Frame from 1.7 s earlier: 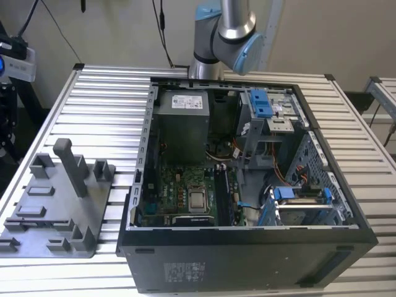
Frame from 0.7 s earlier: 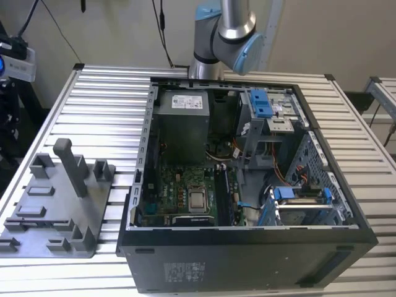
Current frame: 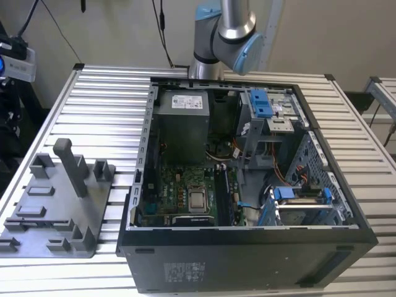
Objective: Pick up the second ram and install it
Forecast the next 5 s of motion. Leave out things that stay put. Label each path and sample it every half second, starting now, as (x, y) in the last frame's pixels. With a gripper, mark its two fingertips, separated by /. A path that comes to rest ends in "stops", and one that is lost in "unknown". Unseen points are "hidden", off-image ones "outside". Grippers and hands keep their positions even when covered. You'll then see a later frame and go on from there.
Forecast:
gripper: outside outside outside outside outside outside outside (1, 193)/outside (3, 196)/outside (4, 200)/outside (5, 204)/outside

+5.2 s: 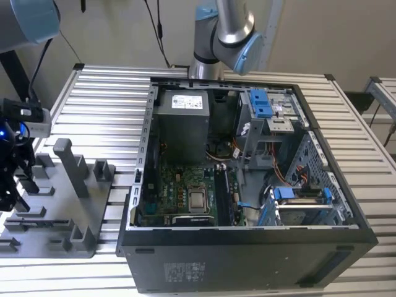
gripper: (6, 205)/outside (7, 207)/outside (7, 210)/(0, 226) (9, 212)/(2, 228) (11, 214)/(5, 230) (14, 216)/(7, 232) (14, 219)/(7, 235) (14, 221)/(8, 237) (14, 222)/(8, 237) (13, 226)/(10, 233) (12, 229)/(11, 230)

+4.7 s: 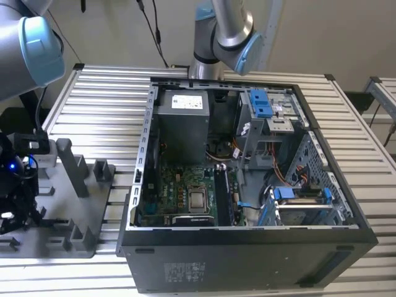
RAM stick: (38, 224) (38, 224) (38, 224) (38, 224) (36, 221) (33, 217) (30, 212) (26, 207) (22, 202) (19, 197) (14, 192)
gripper: (12, 228)/(11, 231) (12, 229)/(11, 230) (12, 229)/(11, 230) (12, 229)/(11, 230) (11, 228)/(10, 230) (7, 225)/(6, 227) (2, 221)/(1, 223) outside outside outside outside

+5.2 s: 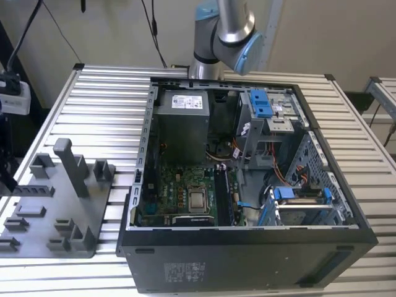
RAM stick: (12, 191) (9, 187) (6, 183) (4, 179) (3, 175) (3, 171) (2, 163) (1, 155) (1, 147) (1, 141) (1, 133)

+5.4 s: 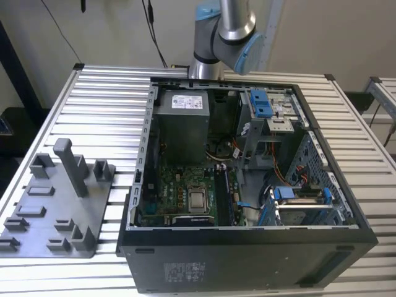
RAM stick: (1, 126) (1, 124) (1, 124) (1, 124) (1, 124) (2, 123) (5, 123) (19, 123) (35, 123) (50, 123) (66, 123)
gripper: outside outside outside outside outside outside outside outside outside (11, 149)/(10, 151) (29, 148)/(28, 150)

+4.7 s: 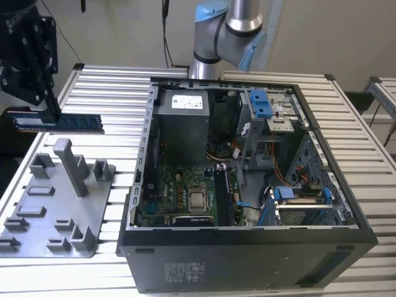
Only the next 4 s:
RAM stick: (56, 123) (72, 123) (87, 123) (102, 123) (116, 123) (131, 123) (146, 123) (160, 123) (174, 123)
gripper: (18, 149)/(17, 151) (36, 148)/(35, 150) (54, 147)/(53, 149) (71, 146)/(71, 148) (89, 145)/(89, 147) (107, 144)/(106, 146) (124, 143)/(123, 145) (141, 142)/(141, 144) (158, 141)/(158, 143)

